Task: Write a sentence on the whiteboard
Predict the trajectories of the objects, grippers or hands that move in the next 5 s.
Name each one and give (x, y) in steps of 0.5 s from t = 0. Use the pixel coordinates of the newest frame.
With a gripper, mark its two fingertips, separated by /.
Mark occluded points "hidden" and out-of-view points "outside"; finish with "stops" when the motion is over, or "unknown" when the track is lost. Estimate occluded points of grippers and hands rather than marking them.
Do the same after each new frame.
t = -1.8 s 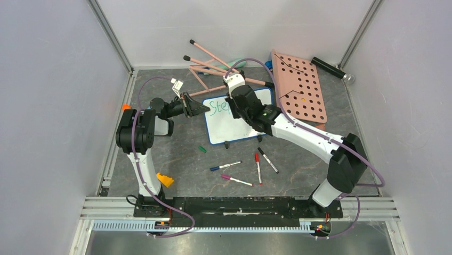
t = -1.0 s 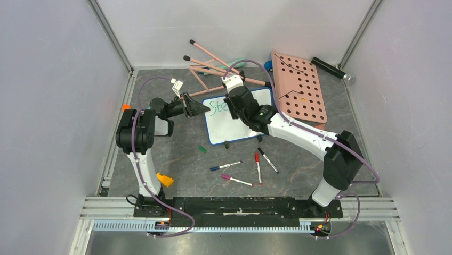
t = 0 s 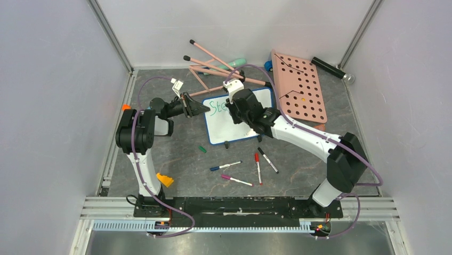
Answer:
green marker with white barrel: (229, 106) (239, 101) (243, 90) (247, 95) (249, 107) (247, 106) (246, 102) stops
robot's right gripper: (233, 111)/(233, 111) (239, 101)/(240, 101) (241, 82)/(242, 82) (249, 102)/(250, 102) (249, 104)/(250, 104) (247, 106)/(248, 106) (244, 102)/(245, 102) stops

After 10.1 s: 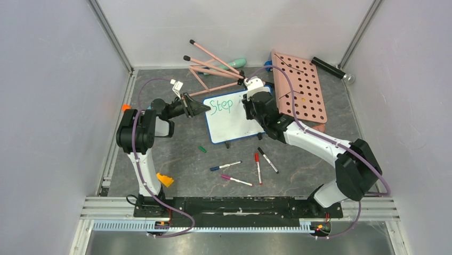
green marker with white barrel: (245, 102) (245, 102) (247, 101) (249, 100) (248, 100) (249, 103) (249, 103) (250, 100) (251, 100) stops

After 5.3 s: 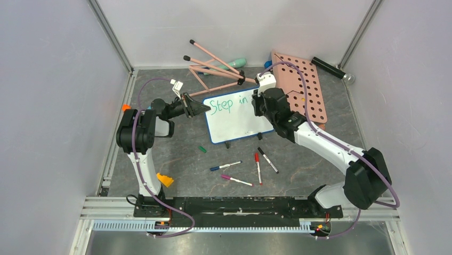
robot's right gripper: (255, 101)/(256, 100) (253, 101)/(254, 101) (257, 100)/(257, 100) (257, 98)/(257, 98) (255, 98)/(256, 98) (256, 102)/(257, 102) (258, 110)/(259, 109) (259, 105)/(260, 104) (261, 102)/(262, 102) (262, 100)/(263, 100) (261, 104)/(262, 104)

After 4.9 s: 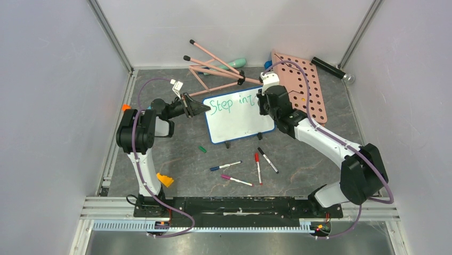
green marker with white barrel: (259, 97) (261, 99) (261, 96) (260, 94) (259, 93) (258, 93) (258, 93) (257, 91) (258, 103) (263, 112) (260, 122)
robot's right gripper: (261, 101)/(262, 101) (264, 104)/(264, 104) (264, 100)/(265, 100) (260, 100)/(261, 100) (257, 97)/(258, 97) (256, 99)/(257, 99) (256, 98)/(257, 98) (255, 96)/(256, 96) (257, 99)/(258, 98) (263, 111)/(264, 111) (264, 121)/(265, 120)

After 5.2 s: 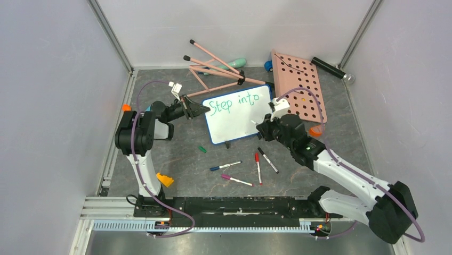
green marker with white barrel: (258, 126) (235, 126) (226, 121) (225, 120) (223, 118) (221, 117) (221, 118) (221, 118) (221, 116) (221, 117) (222, 122)
robot's right gripper: (258, 126)/(258, 126) (233, 124)/(234, 124) (225, 122)/(225, 121) (226, 122)/(227, 122) (224, 121)/(225, 121) (223, 120)/(224, 119) (225, 121)/(226, 121) (227, 122)/(228, 122) (226, 118)/(227, 118) (226, 120)/(227, 119) (226, 126)/(227, 126)

